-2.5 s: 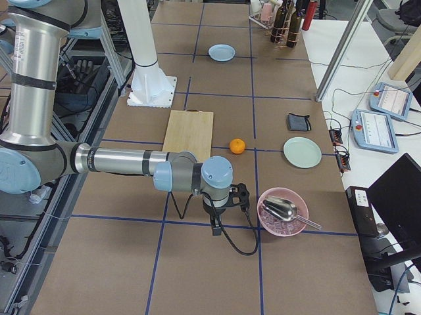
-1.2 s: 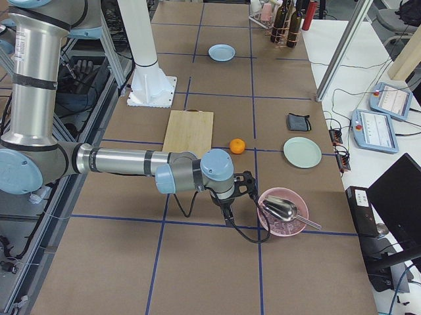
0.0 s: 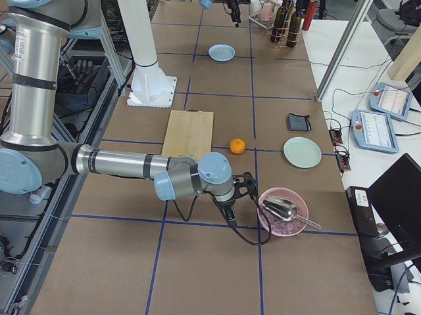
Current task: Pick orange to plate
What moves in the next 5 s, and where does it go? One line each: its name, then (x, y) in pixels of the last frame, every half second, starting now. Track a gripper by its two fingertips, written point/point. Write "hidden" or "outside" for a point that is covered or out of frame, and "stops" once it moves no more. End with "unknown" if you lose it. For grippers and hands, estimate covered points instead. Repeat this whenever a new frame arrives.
light blue plate: (222, 53) (222, 53) (222, 53) (222, 53) (223, 54) (225, 56) (231, 67) (237, 81) (241, 92) stops
robot's left gripper: (239, 25)/(236, 29) (230, 42)/(229, 45) (228, 46)/(227, 49) (227, 48)/(226, 50) (226, 50)/(226, 51) (227, 50)/(227, 50) (236, 59)/(236, 59) (243, 75)/(243, 75) (240, 84)/(240, 84) (239, 84)/(239, 86) (242, 65)/(239, 71)

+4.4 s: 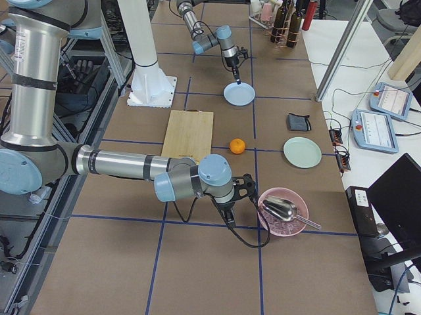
orange: (237, 146) hidden hidden hidden hidden (237, 146) (237, 146) (237, 146) (237, 146) (237, 145) (243, 129)
robot's left gripper: (239, 85)/(239, 86) (240, 72)/(239, 78) (247, 35)/(243, 40) (247, 7)/(245, 13) outside/(236, 1) outside/(233, 0) stops
robot's right gripper: (226, 201)/(232, 223) (226, 200)/(232, 222) (232, 188)/(239, 210) (244, 163)/(253, 181) (248, 142)/(256, 158) (242, 138)/(247, 153) (234, 134)/(237, 147) (234, 136)/(236, 149) (234, 140)/(237, 153) (235, 139)/(238, 151) (240, 128)/(243, 138)

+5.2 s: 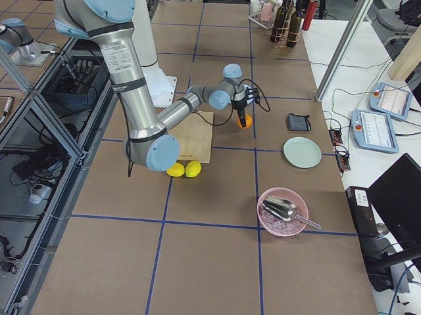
orange: (245, 121) (243, 111) (241, 100) (240, 92) stops
robot's right gripper: (244, 113)/(245, 123) (246, 88)/(246, 96) (242, 88)/(240, 95) (241, 86)/(239, 95) (251, 81)/(250, 91) (270, 102)/(275, 115) (272, 152)/(282, 169) (249, 199)/(254, 222) (237, 210)/(240, 234) (237, 211)/(240, 234) (232, 215)/(233, 239)

